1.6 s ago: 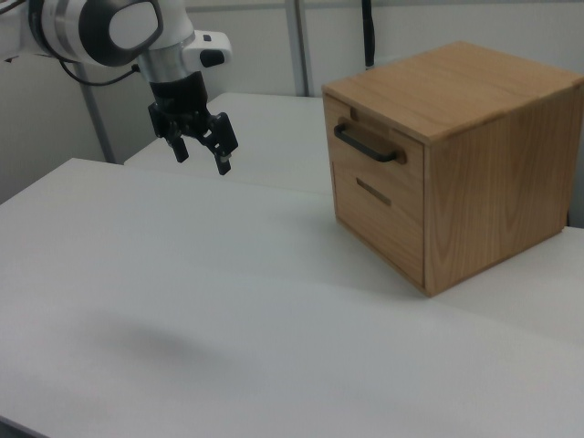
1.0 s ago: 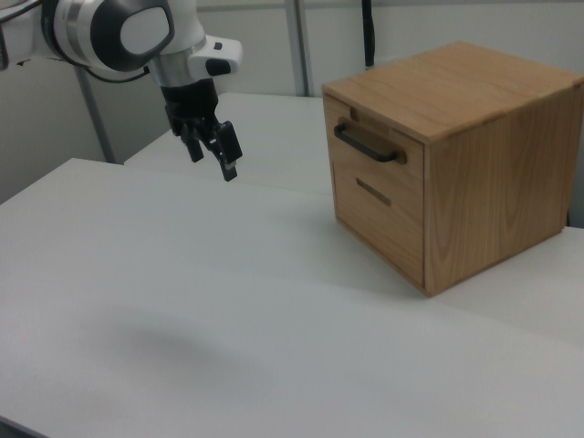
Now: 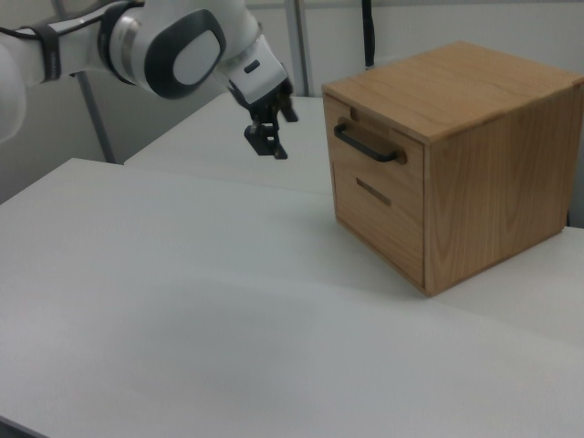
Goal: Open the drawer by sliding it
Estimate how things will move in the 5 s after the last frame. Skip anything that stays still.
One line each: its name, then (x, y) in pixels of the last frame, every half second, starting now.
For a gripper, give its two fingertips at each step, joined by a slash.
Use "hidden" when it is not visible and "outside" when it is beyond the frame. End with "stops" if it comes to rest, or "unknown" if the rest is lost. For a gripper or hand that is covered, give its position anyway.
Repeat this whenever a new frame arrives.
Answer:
wooden drawer with black handle: (377, 154) (377, 154) (377, 154) (377, 154) (377, 154) (375, 156) (371, 160) (363, 164) (360, 166) stops
gripper: (283, 157)/(292, 123) (323, 151)/(337, 126) (349, 158)/(365, 131) (357, 156)/(364, 143) (359, 152)/(363, 144) (354, 153)/(358, 146) (344, 157)/(348, 150) (324, 163)/(328, 156) (308, 161)/(309, 158) (299, 167)/(299, 166) (295, 168)/(305, 149)

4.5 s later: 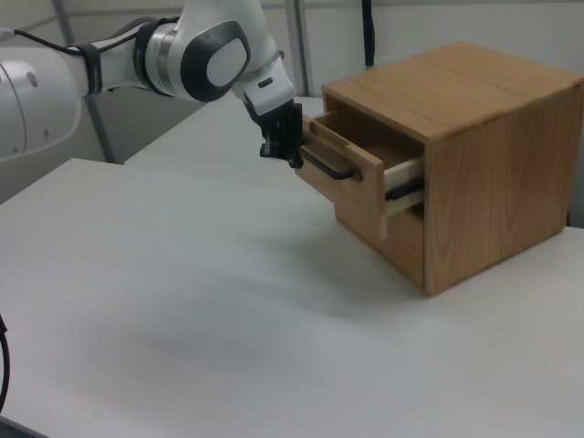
wooden drawer with black handle: (357, 167) (357, 167) (357, 167) (358, 166) (359, 166) (357, 167) (355, 168) (352, 169) (348, 171) (344, 173) (343, 173)
gripper: (299, 167)/(299, 166) (295, 168)/(305, 149) (299, 172)/(310, 154) (306, 174)/(317, 157) (313, 172)/(322, 158) (321, 165)/(325, 159) (322, 165)/(325, 159) (311, 169)/(314, 163) (297, 174)/(301, 168) (282, 189)/(297, 167) (265, 180)/(283, 145)

